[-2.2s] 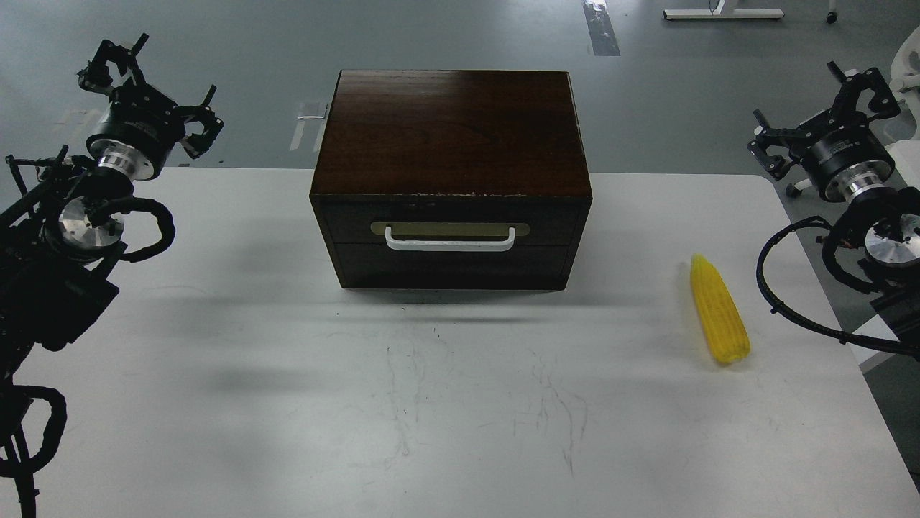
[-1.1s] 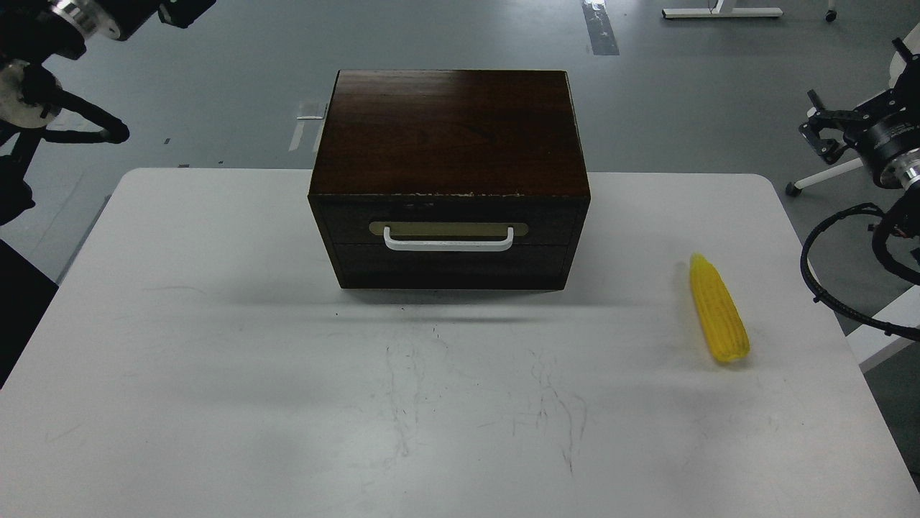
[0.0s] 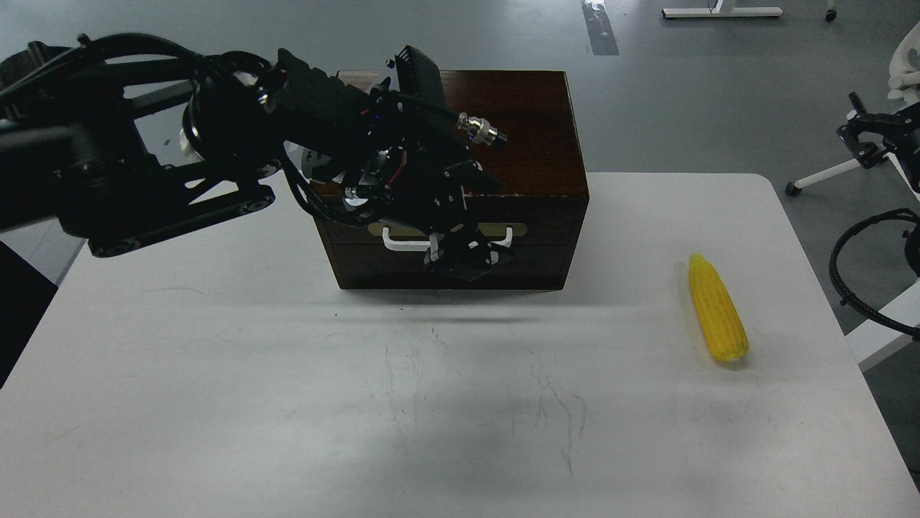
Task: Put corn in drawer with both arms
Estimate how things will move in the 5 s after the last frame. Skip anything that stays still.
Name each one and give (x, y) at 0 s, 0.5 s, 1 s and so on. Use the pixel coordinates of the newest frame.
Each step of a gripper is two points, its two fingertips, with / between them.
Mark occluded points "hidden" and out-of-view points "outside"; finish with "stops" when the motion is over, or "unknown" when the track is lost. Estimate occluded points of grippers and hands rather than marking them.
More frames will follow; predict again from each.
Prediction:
dark wooden drawer with white handle: (450, 226) (450, 226) (450, 226) (450, 227) (450, 228) (450, 233) (450, 238) (450, 242) (450, 247) stops
robot's left gripper: (512, 240)/(497, 177) (431, 284)/(429, 227) (433, 271)/(430, 227) (436, 267)/(432, 232) (429, 273)/(427, 242) (437, 288)/(436, 257) (453, 306)/(454, 274) (456, 308)/(457, 275) (458, 325)/(461, 291) (465, 335)/(469, 300) (465, 351)/(472, 311)
robot's right gripper: outside/(862, 91) outside/(880, 96) outside/(879, 97) outside/(878, 94) outside/(881, 93) outside/(896, 89) stops

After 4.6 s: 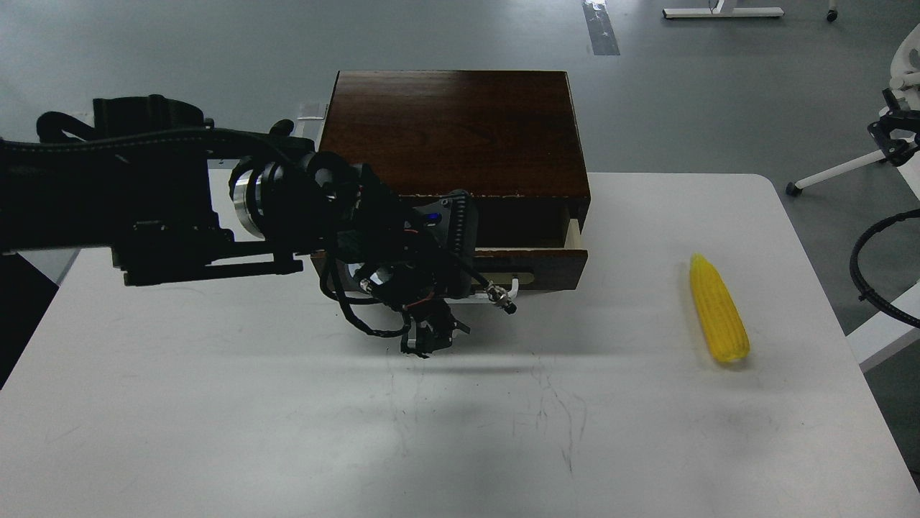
yellow corn cob: (719, 309) (719, 309) (719, 309) (719, 309) (719, 309) (719, 309) (719, 309) (691, 208) (564, 86) (443, 146) (432, 191)
robot's left gripper: (467, 341)/(472, 306) (463, 349)/(472, 286) (551, 136)/(510, 119) outside outside outside outside outside outside outside outside
robot's right gripper: outside/(898, 87) outside/(906, 86) outside/(905, 98) outside/(844, 30) (631, 170)/(682, 183) (677, 255)/(729, 257) (691, 304)/(724, 304) (703, 267)/(703, 267) (560, 62)/(560, 62) (425, 159)/(425, 159) (459, 205)/(459, 205)

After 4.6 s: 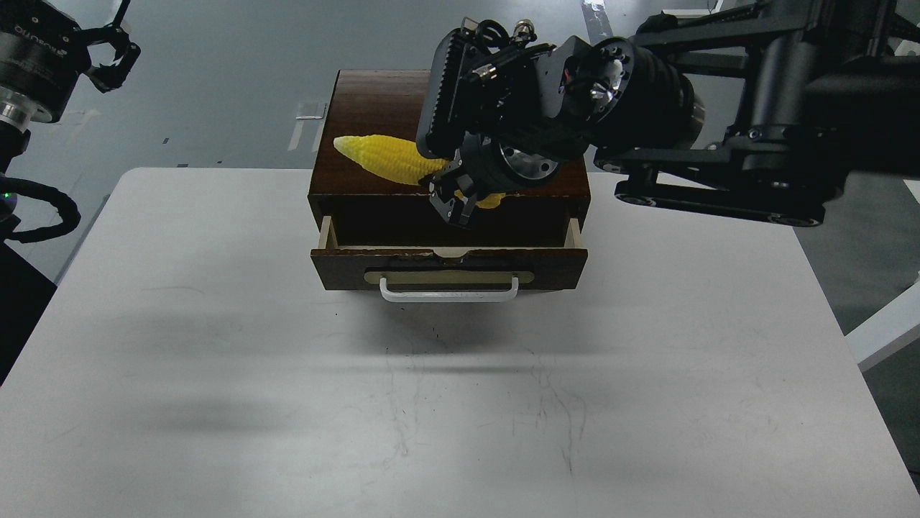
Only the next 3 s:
yellow corn cob: (421, 168) (435, 197) (449, 226) (464, 214) (467, 199) (466, 212) (456, 233)
robot's right gripper: (430, 173)/(430, 173) (462, 215)/(464, 200) (469, 239)/(474, 192) (463, 219)/(478, 146) (482, 30)/(542, 20) outside outside/(791, 1)

